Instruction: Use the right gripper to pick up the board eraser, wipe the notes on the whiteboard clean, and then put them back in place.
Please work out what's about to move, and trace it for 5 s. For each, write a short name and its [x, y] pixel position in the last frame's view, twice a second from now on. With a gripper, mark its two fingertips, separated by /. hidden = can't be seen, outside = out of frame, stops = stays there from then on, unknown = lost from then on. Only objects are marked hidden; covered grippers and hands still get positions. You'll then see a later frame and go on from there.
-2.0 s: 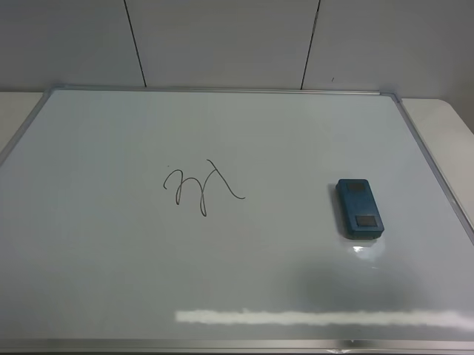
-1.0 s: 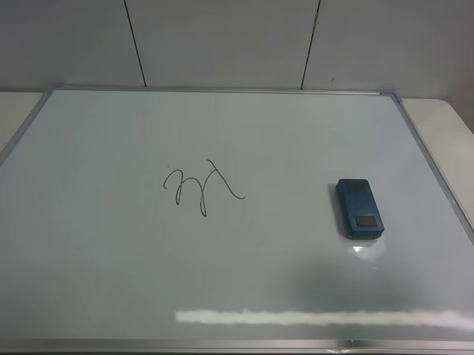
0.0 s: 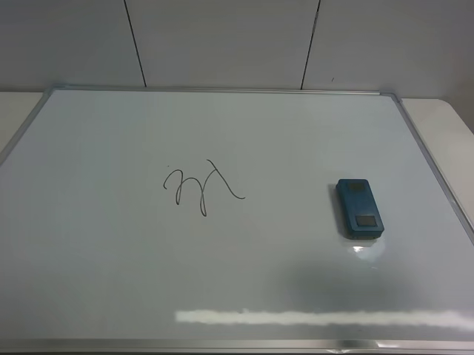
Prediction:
black robot gripper: outside outside outside [422, 148]/[473, 158] [394, 163]/[472, 173] [373, 172]/[452, 180] [353, 177]/[424, 183] [340, 192]/[409, 197] [334, 209]/[399, 209] [328, 205]/[389, 204] [325, 203]/[384, 201]

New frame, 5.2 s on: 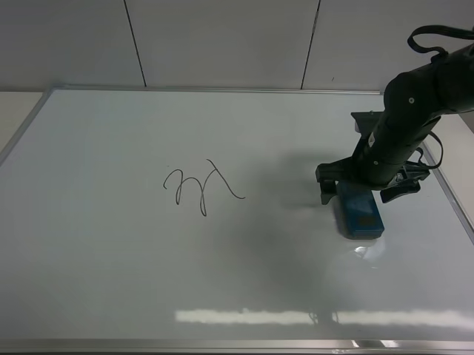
blue board eraser: [360, 209] [360, 209] [360, 209] [359, 209] [353, 210] [356, 214] [337, 187] [293, 159] [243, 158] [208, 170] [189, 184]
black robot gripper: [324, 203]/[384, 201] [324, 213]/[383, 210] [321, 212]/[380, 209] [321, 204]/[379, 201] [333, 205]/[370, 203] [336, 210]/[373, 207] [316, 186]/[352, 178] [273, 161]/[305, 147] [224, 165]/[253, 147] [191, 178]/[218, 159] [172, 193]/[199, 172]

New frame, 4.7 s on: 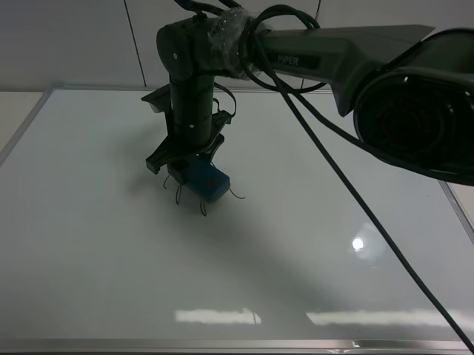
blue board eraser: [199, 175] [181, 191] [170, 202] [175, 194] [212, 170] [236, 156] [219, 178] [189, 217] [182, 228] [193, 222] [233, 191]
black robot gripper: [182, 183]/[209, 163] [164, 201]/[191, 179] [153, 212]/[179, 189] [159, 203]/[185, 182] [196, 178]/[223, 160] [221, 163]/[247, 146] [204, 189]/[228, 166] [174, 233]/[197, 204] [165, 242]/[192, 215] [175, 232]/[205, 211] [216, 197]/[246, 184]

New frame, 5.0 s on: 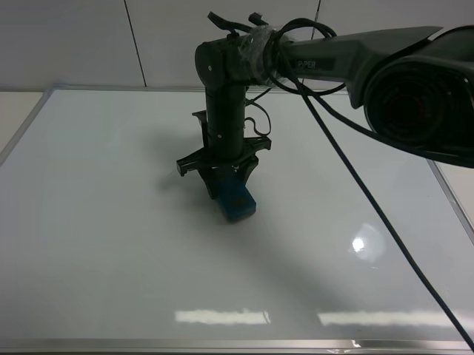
blue board eraser: [230, 192] [259, 177] [271, 169] [228, 167] [188, 167] [149, 162] [160, 157] [178, 125] [198, 88] [263, 41] [348, 88]
black robot gripper: [213, 198]/[244, 186] [242, 182]/[272, 170] [256, 173]/[284, 160] [210, 173]/[240, 160] [169, 174]/[198, 159] [129, 168]/[159, 154] [142, 165]/[171, 148] [160, 135]/[189, 117] [179, 99]/[210, 80] [240, 53]/[277, 33] [321, 98]/[364, 81]

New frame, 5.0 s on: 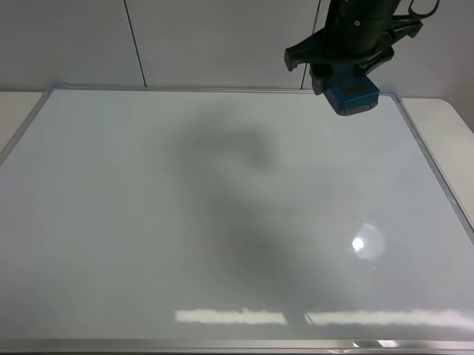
blue board eraser: [345, 83] [379, 146] [383, 179] [376, 198] [376, 198] [373, 200] stops
black robot gripper: [318, 93]/[361, 75] [353, 146]/[396, 142] [358, 174]/[401, 173] [353, 194]/[394, 192] [353, 195]/[395, 193] [347, 196]/[408, 189] [372, 160]/[443, 157] outside outside outside outside

